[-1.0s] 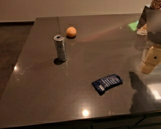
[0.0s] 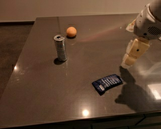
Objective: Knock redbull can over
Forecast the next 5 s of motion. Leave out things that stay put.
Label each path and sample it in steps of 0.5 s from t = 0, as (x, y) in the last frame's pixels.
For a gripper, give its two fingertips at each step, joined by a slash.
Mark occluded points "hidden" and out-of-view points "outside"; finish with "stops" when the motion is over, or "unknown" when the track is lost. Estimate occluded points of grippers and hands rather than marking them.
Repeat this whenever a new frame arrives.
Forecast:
silver Red Bull can: (61, 48) (61, 48) (61, 48) (61, 48) (61, 48) (61, 48) (61, 48) (61, 48) (62, 47) (65, 43) (73, 39)
robot gripper with tan fingers: (124, 67)/(126, 55) (106, 60)/(109, 50) (87, 53)/(93, 44) (77, 51)/(83, 42) (68, 52)/(74, 42) (63, 52)/(70, 42) (58, 53)/(66, 42) (55, 52)/(62, 42) (57, 47)/(61, 43) (61, 43)/(64, 39) (68, 38)/(71, 34)

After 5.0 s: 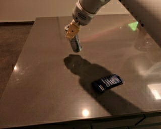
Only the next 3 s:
silver Red Bull can: (73, 39) (80, 39) (86, 41) (91, 44) (94, 46) (96, 47) (94, 49)
robot gripper with tan fingers: (68, 38)/(71, 34) (75, 38)/(78, 34) (81, 40)/(83, 36) (86, 43)/(87, 38) (89, 46)/(91, 41) (91, 50)/(92, 43) (90, 54)/(92, 45)

